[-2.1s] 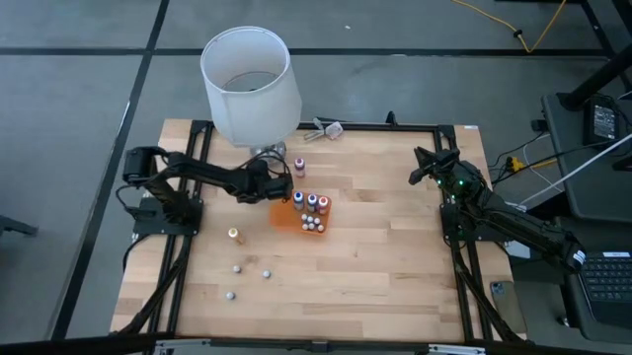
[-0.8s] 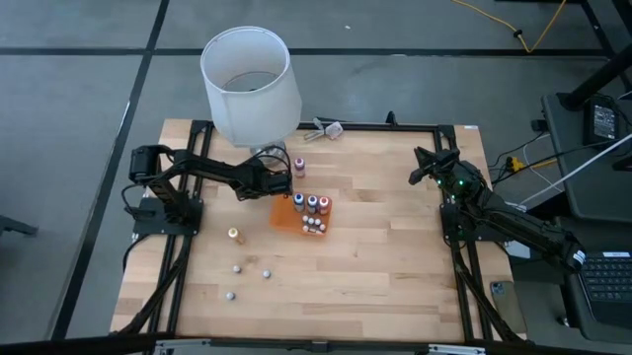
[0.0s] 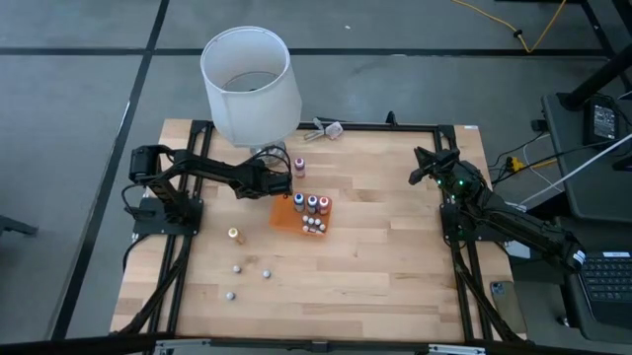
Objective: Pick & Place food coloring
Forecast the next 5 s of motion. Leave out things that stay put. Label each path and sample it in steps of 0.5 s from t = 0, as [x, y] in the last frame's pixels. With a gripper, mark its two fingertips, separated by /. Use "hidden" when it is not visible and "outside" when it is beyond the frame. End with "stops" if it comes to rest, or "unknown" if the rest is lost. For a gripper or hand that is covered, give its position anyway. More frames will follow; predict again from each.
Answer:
robot's left gripper: [265, 183]/[273, 181] [264, 180]/[269, 180] [257, 178]/[261, 180] [244, 185]/[247, 189] [249, 192]/[251, 197] [283, 200]/[285, 204] [295, 208]/[297, 212] [298, 215]/[300, 219] [303, 214]/[305, 218] stops

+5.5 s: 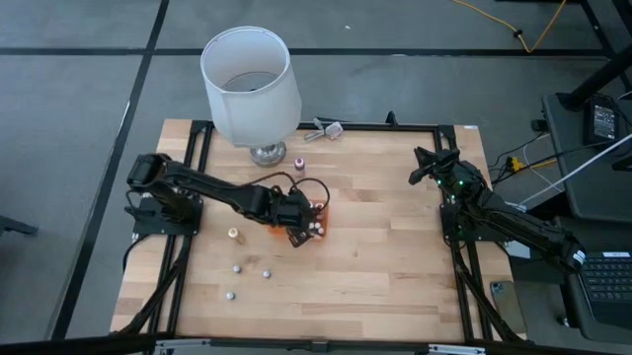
robot's left gripper: [297, 211]/[304, 222] [289, 179]/[300, 189] [286, 191]/[297, 199] [270, 232]/[281, 242] [267, 262]/[275, 273] [266, 266]/[273, 278] [267, 268]/[273, 279] [268, 271]/[271, 276] [271, 263]/[273, 267] [274, 226]/[277, 230] [291, 223]/[293, 226]

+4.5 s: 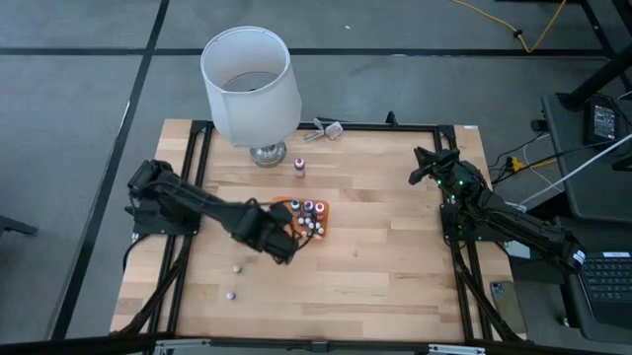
robot's left gripper: [274, 226]/[277, 230] [291, 223]/[293, 226] [298, 224]/[300, 227] [299, 226]/[301, 231] [298, 221]/[303, 230] [283, 245]/[292, 257] [259, 274]/[269, 285] [232, 273]/[246, 283] [233, 267]/[246, 275] [238, 265]/[250, 273] [236, 268]/[243, 273]

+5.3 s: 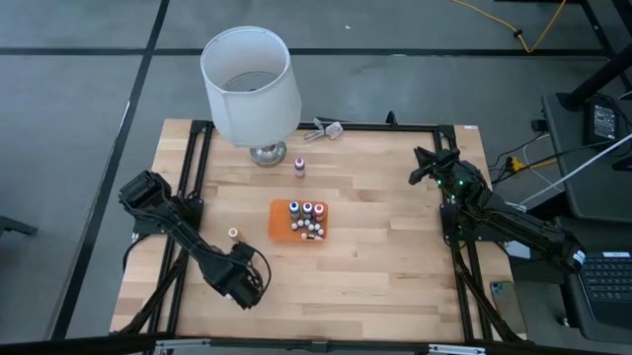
robot's left gripper: [237, 269]/[241, 273] [239, 266]/[244, 270] [240, 263]/[247, 269] [242, 264]/[246, 268] [250, 252]/[253, 256] [270, 230]/[273, 233] [285, 223]/[287, 226] [292, 228]/[295, 232] [299, 228]/[301, 232] [298, 228]/[302, 234] [297, 223]/[304, 232]

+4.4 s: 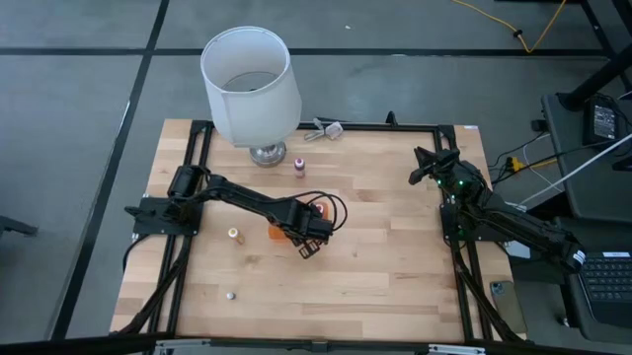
robot's left gripper: [298, 228]/[301, 234] [297, 224]/[303, 232] [278, 244]/[288, 259] [246, 275]/[258, 289] [230, 289]/[243, 302] [229, 290]/[241, 303] [233, 291]/[242, 301] [233, 295]/[240, 302] [234, 297]/[237, 300] [251, 271]/[253, 275] [277, 233]/[280, 237]

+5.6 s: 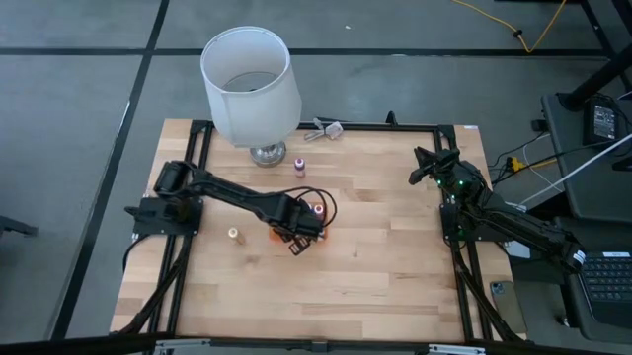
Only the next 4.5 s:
robot's left gripper: [287, 226]/[289, 230] [290, 231]/[292, 234] [290, 229]/[294, 236] [284, 210]/[293, 220] [281, 179]/[296, 189] [294, 166]/[309, 172] [293, 165]/[308, 167] [293, 156]/[309, 158] stops

